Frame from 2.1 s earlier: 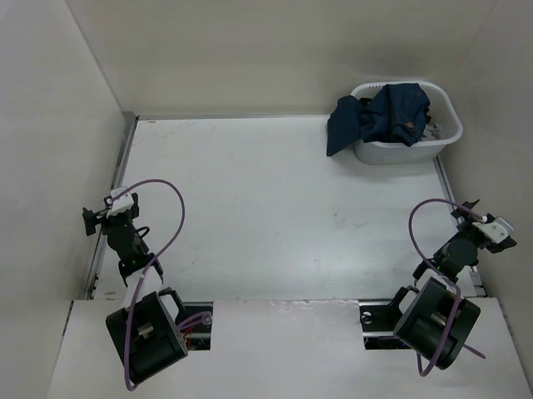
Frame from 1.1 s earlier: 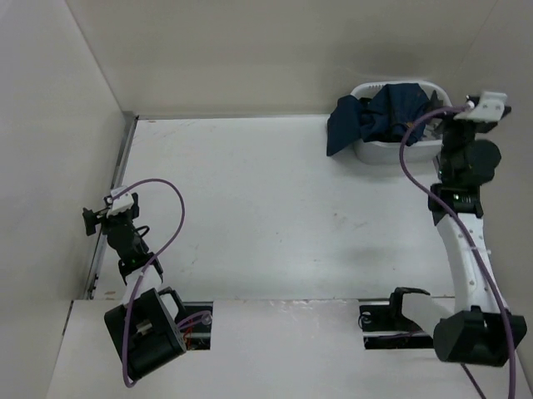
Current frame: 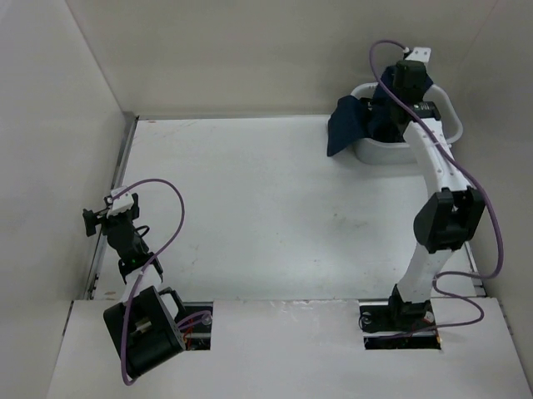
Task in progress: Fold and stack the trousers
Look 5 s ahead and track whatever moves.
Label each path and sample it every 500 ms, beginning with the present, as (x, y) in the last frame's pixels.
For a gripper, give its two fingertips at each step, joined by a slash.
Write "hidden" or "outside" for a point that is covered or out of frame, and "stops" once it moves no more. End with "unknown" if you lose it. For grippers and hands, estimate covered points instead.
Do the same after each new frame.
dark blue jeans: (380, 111) (288, 77) (276, 228) (283, 241) (283, 239) (261, 213) (223, 182) (223, 182) (233, 180) (266, 183) (285, 190)
robot's left gripper: (84, 209)/(114, 198) (85, 207)/(115, 196) (88, 181)/(119, 177) (278, 205)/(283, 232) (294, 252)/(294, 275) (213, 185)/(219, 206) (177, 204)/(183, 228) (146, 222)/(154, 245) (141, 222)/(141, 223) (104, 206)/(105, 207) (114, 216)/(115, 218)
robot's right gripper: (405, 98)/(407, 98) (327, 20)/(331, 19) (308, 151)/(319, 149) (341, 187)/(368, 197) (337, 205)/(360, 219) (342, 198)/(364, 214) (313, 170)/(335, 184) (293, 168)/(312, 179) (302, 174)/(302, 174) (363, 138)/(363, 138) (378, 200)/(399, 218)

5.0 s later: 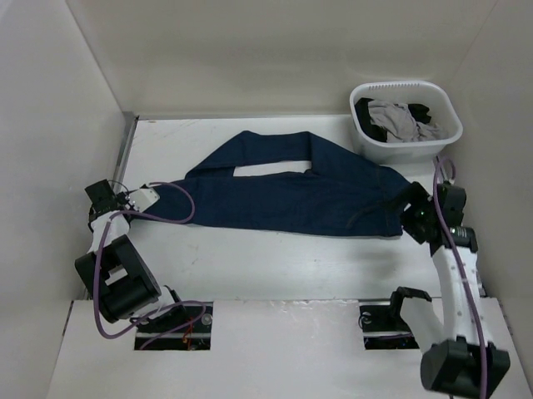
dark blue jeans: (285, 190) (286, 190) (287, 190) (295, 212) (288, 226) (288, 224) (285, 217) (277, 217) stops
robot's left gripper: (114, 217)/(116, 218) (115, 217)/(116, 218) (106, 221)/(108, 223) (99, 224)/(107, 233) (147, 166)/(158, 186) (193, 191)/(201, 201) (176, 145)/(178, 146) (149, 165)/(151, 169) (73, 197)/(86, 215) (105, 236)/(112, 256) (115, 242)/(116, 244)
robot's right gripper: (383, 204)/(403, 225) (383, 218)/(392, 245) (395, 229)/(395, 229) (413, 243)/(414, 267) (415, 211)/(424, 242) (391, 197)/(402, 224) (385, 202)/(393, 228) (384, 197)/(392, 223) (378, 212)/(395, 237) (375, 251)/(386, 280) (381, 264)/(383, 269)

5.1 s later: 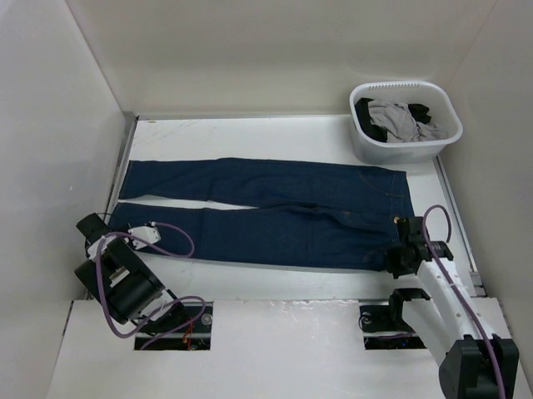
dark blue jeans: (273, 214) (278, 201) (280, 190) (275, 181) (275, 184) (275, 184) (274, 184) (281, 192) (293, 202) stops
robot's left gripper: (113, 243)/(114, 245) (108, 188)/(109, 190) (132, 155)/(133, 156) (129, 144)/(130, 146) (107, 126)/(121, 142) (130, 173)/(143, 189) (126, 185)/(136, 195) (116, 204)/(127, 211) (159, 191)/(167, 190) (162, 178)/(169, 176) (169, 171)/(172, 170)
robot's right gripper: (386, 265)/(386, 265) (405, 213)/(405, 213) (399, 184)/(399, 184) (394, 161)/(394, 161) (395, 144)/(415, 165) (370, 198)/(380, 223) (369, 201)/(369, 201) (403, 216)/(403, 216) (409, 226)/(409, 227) (411, 232)/(411, 232) (412, 233)/(412, 233)

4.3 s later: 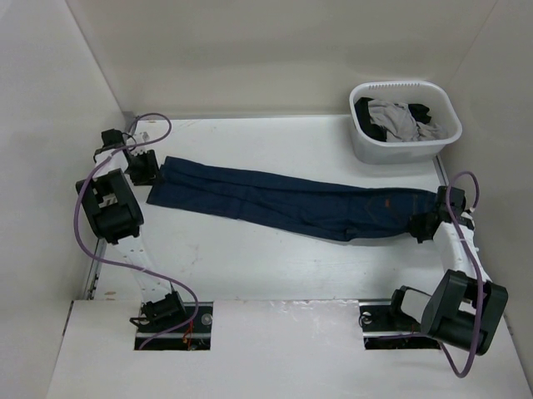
dark blue jeans: (293, 203) (293, 204) (293, 204) (292, 207) (290, 213) (290, 219) (290, 220) (290, 220) (285, 221) (262, 223) (251, 232)
robot's left gripper: (156, 183)/(165, 181) (163, 174)/(170, 172) (169, 171)/(170, 171) (145, 158)/(147, 158) (136, 202)/(137, 202) (130, 214)/(133, 215) (123, 224)/(130, 225) (139, 196)/(148, 199) (149, 212)/(158, 215) stops
robot's right gripper: (410, 228)/(410, 228) (411, 232)/(411, 233) (412, 233)/(412, 233) (411, 229)/(411, 230) (411, 230)/(411, 230) (411, 226)/(417, 237) (418, 230)/(424, 256) (422, 236)/(423, 237) (399, 191)/(401, 192) (267, 208)/(269, 207) (246, 253)/(265, 240)

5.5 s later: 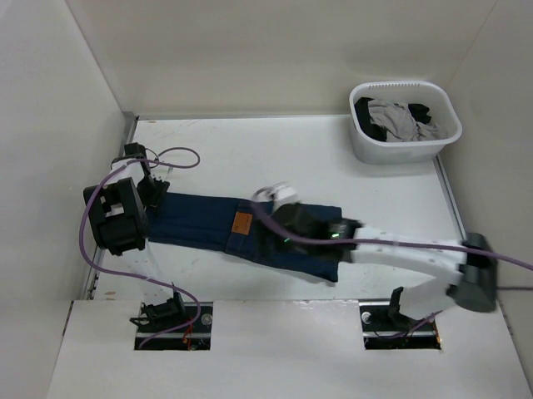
dark blue jeans: (250, 233) (250, 233) (260, 227) (302, 214) (272, 221) (258, 221) (258, 223) (259, 224) (273, 229) (284, 229) (284, 229)
robot's left gripper: (146, 210)/(157, 213) (145, 210)/(157, 213) (143, 211)/(156, 214) (159, 205)/(172, 208) (150, 208)/(163, 210) (148, 208)/(161, 210) (163, 206)/(176, 207) (206, 214)/(217, 217) (221, 223)/(231, 226) (206, 208)/(217, 210) (89, 147)/(117, 145)
robot's right gripper: (255, 242)/(281, 231) (330, 236)/(351, 249) (338, 233)/(338, 233) (355, 178)/(355, 178) (249, 205)/(249, 205) (208, 206)/(231, 206) (284, 185)/(309, 193) (297, 234)/(304, 238) (325, 235)/(327, 237) (361, 194)/(384, 207) (414, 178)/(443, 197)

